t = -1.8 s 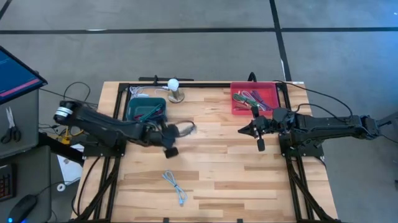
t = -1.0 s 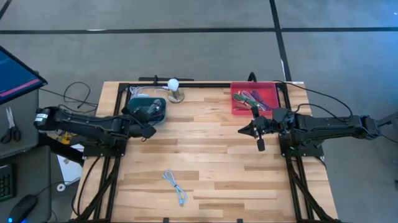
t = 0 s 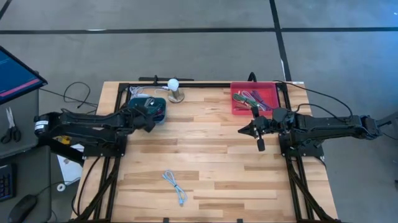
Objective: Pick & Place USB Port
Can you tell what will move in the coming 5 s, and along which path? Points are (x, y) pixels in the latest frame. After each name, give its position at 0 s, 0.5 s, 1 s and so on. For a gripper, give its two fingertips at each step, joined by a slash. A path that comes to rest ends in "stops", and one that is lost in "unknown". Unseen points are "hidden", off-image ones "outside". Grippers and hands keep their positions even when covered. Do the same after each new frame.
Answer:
robot's left gripper: (143, 111)/(143, 111) (142, 109)/(145, 111) (152, 102)/(155, 105) (175, 133)/(175, 136) (184, 145)/(184, 146) (192, 150)/(192, 150) (185, 163)/(185, 163) (176, 169)/(176, 170) (174, 170)/(173, 175) stops

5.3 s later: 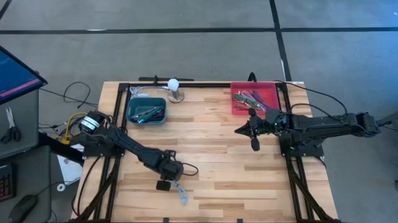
light blue USB cable: (177, 186) (184, 177) (187, 174) (189, 170) (190, 169) (190, 169) (190, 169) (191, 168) (193, 161) (198, 141) (206, 123)
robot's left gripper: (171, 171)/(170, 175) (174, 170)/(174, 170) (180, 160)/(180, 160) (180, 155)/(180, 155) (185, 165)/(185, 168) (189, 160)/(189, 168) (190, 165)/(190, 171) (190, 166)/(190, 170) (191, 166)/(191, 166) (197, 141)/(197, 141) (204, 124)/(204, 124)
robot's right gripper: (235, 132)/(235, 132) (235, 132)/(235, 132) (235, 132)/(235, 132) (235, 132)/(235, 132) (235, 132)/(235, 132) (235, 132)/(235, 132) (235, 132)/(235, 132) (235, 132)/(235, 132) (235, 132)/(235, 132) (236, 131)/(236, 131) (245, 131)/(245, 131)

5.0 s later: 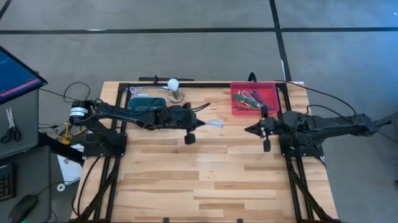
light blue USB cable: (206, 123) (211, 114) (212, 114) (212, 113) (213, 113) (213, 112) (218, 108) (238, 98) (253, 96) stops
robot's left gripper: (204, 124)/(204, 124) (209, 115)/(209, 116) (209, 114)/(209, 114) (209, 114)/(209, 114) (209, 114)/(209, 114) (209, 113)/(209, 114) (208, 110)/(209, 117) (193, 107)/(195, 113) (186, 112)/(188, 118) stops
robot's right gripper: (245, 131)/(245, 131) (236, 126)/(236, 125) (223, 123)/(225, 116) (217, 118)/(221, 110) (215, 115)/(217, 109) (216, 112)/(216, 112) (219, 108)/(219, 108) (239, 98)/(239, 98) (257, 94)/(257, 94) (259, 96)/(260, 95) (256, 91)/(261, 89)

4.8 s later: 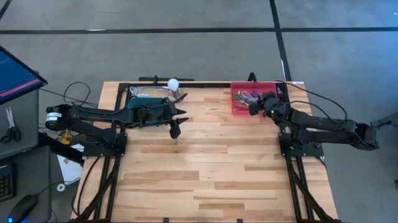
light blue USB cable: (257, 96) (254, 94) (243, 93) (236, 93) stops
robot's right gripper: (258, 95)/(261, 94) (252, 90)/(257, 86) (251, 100)/(255, 97) (242, 98)/(245, 95) (239, 105)/(241, 101) (237, 102)/(239, 99) (233, 98)/(235, 95) (236, 95)/(236, 95) (239, 96)/(239, 96) (239, 96)/(240, 94) (239, 99)/(242, 93)

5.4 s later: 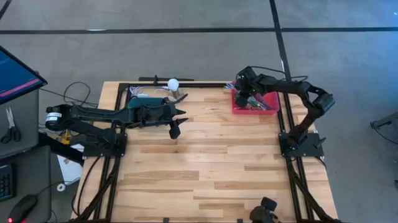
light blue USB cable: (236, 90) (247, 89) (247, 94) (247, 98) stops
robot's left gripper: (186, 113)/(188, 119) (186, 113)/(188, 119) (186, 113)/(188, 119) (186, 113)/(188, 119) (186, 113)/(188, 119) (186, 113)/(188, 119) (185, 116)/(186, 122) (169, 123)/(168, 130) (160, 127)/(159, 134) (150, 125)/(149, 132) (147, 126)/(146, 133)
robot's right gripper: (239, 93)/(239, 93) (249, 91)/(249, 91) (252, 97)/(252, 97) (250, 100)/(250, 100) (250, 99)/(253, 94) (246, 102)/(248, 97) (241, 106)/(242, 101) (251, 116)/(251, 111) (261, 125)/(260, 119) (267, 129)/(265, 123) (266, 129)/(265, 123)

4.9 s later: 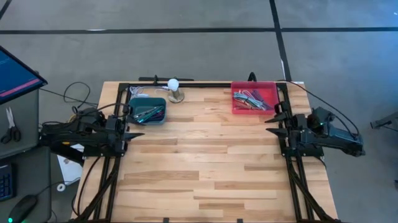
robot's left gripper: (147, 126)/(146, 133) (150, 131)/(149, 138) (155, 133)/(154, 140) (155, 133)/(154, 140) (156, 133)/(155, 140) (158, 132)/(157, 139) (159, 132)/(158, 138) (160, 134)/(159, 140) stops
robot's right gripper: (267, 128)/(266, 122) (259, 131)/(258, 125) (254, 134)/(253, 128) (251, 132)/(250, 127) stops

